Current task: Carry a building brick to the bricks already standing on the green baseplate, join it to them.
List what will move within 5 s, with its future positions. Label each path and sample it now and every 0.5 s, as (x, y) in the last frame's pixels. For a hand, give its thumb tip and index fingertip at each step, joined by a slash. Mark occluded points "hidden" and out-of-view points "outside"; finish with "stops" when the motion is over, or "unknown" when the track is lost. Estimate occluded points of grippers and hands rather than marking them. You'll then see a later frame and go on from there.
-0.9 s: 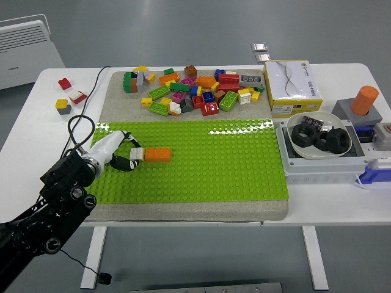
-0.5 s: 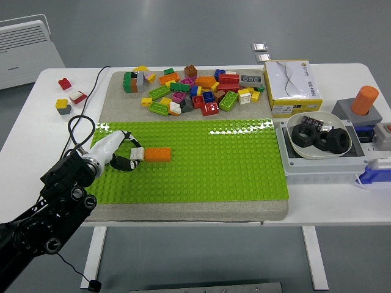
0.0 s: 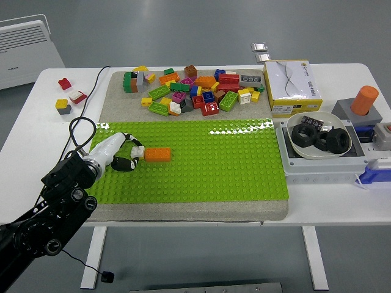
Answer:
white and black robot hand: (137, 158)/(141, 146) (136, 159)/(142, 147) (133, 156)/(137, 140) (142, 163)/(138, 147) (151, 164)/(140, 151) (152, 166)/(141, 153) (152, 167)/(141, 154) (151, 160)/(140, 148) (131, 147)/(122, 132) (137, 146)/(141, 139) (139, 153)/(145, 150)

